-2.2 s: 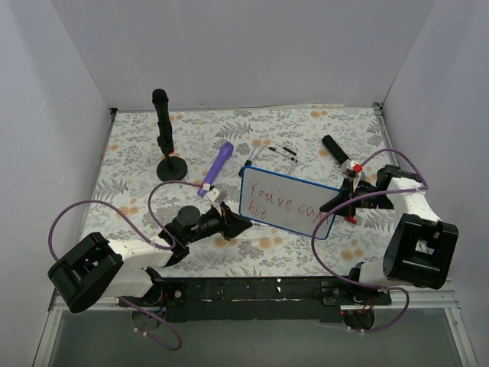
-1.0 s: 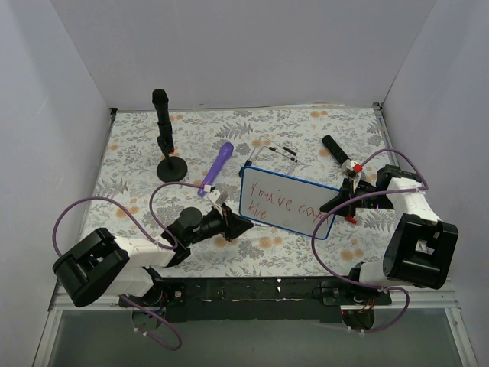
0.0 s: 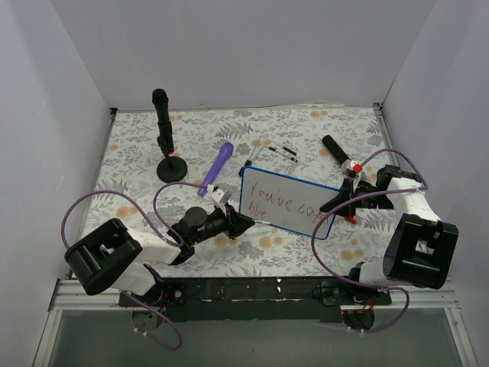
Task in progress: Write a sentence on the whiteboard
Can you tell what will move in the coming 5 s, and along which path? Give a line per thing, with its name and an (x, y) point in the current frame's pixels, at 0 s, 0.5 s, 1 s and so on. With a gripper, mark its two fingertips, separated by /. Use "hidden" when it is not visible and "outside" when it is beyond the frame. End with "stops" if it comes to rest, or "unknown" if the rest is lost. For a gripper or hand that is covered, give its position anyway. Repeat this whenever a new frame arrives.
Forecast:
white marker with red tip: (255, 222) (255, 220) (254, 219) (257, 216) (259, 215) (262, 215) (264, 215) (264, 215) (262, 216) stops
robot's left gripper: (253, 220)/(254, 221) (252, 217)/(254, 218) (252, 217)/(254, 219) (255, 214)/(257, 215) (257, 213)/(258, 214) (259, 213)/(261, 214) (262, 213)/(263, 215) (261, 214)/(262, 216) (256, 216)/(258, 217) stops

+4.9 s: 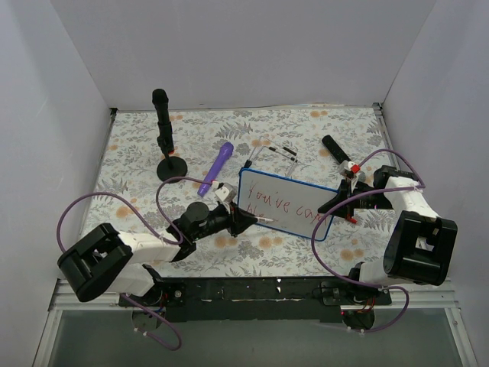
white marker with red tip: (258, 218) (260, 216) (262, 215) (261, 217) (259, 221) (260, 219) (262, 216) (254, 223) (248, 229) stops
robot's left gripper: (255, 217)/(257, 218) (258, 214)/(259, 215) (259, 213)/(260, 214) (258, 215)/(259, 216) (257, 218)/(259, 220) (261, 216)/(262, 218) (260, 214)/(262, 216) (248, 227)/(249, 228) stops

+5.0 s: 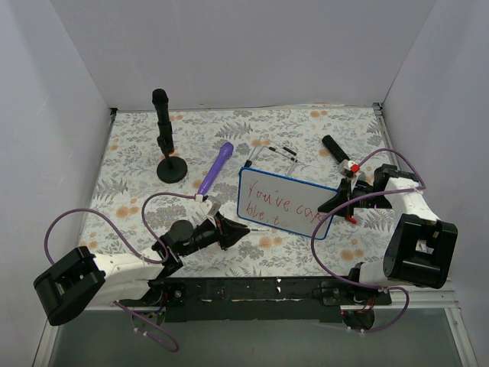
white marker with red tip: (251, 229) (251, 224) (247, 221) (245, 223) (244, 225) (242, 223) (242, 223) (244, 225) (246, 229) (245, 229) (241, 225)
robot's left gripper: (248, 227)/(249, 229) (248, 224)/(249, 226) (244, 219)/(245, 221) (242, 222)/(244, 223) (241, 223)/(242, 225) (239, 222)/(241, 224) (239, 222)/(240, 223) (240, 224)/(242, 225) (242, 227)/(244, 228) (242, 227)/(243, 229) (236, 223)/(238, 224)

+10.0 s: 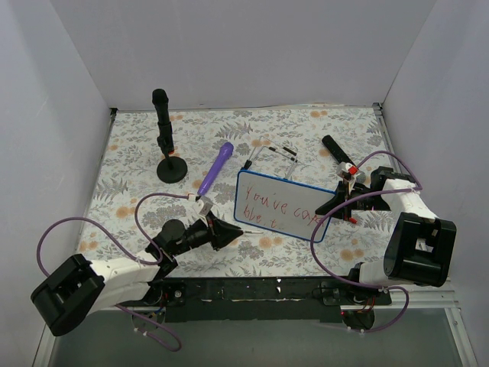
white marker with red tip: (244, 232) (247, 234) (250, 235) (253, 230) (254, 226) (248, 224) (245, 225) (246, 226) (248, 228) (250, 224) (252, 221)
robot's left gripper: (241, 230)/(243, 231) (244, 233)/(245, 235) (247, 234)/(248, 236) (250, 227)/(252, 229) (252, 224)/(253, 225) (244, 223)/(245, 225) (241, 223)/(243, 225) (243, 227)/(245, 229) (245, 227)/(247, 228) (246, 222)/(248, 224) (249, 220)/(251, 222)

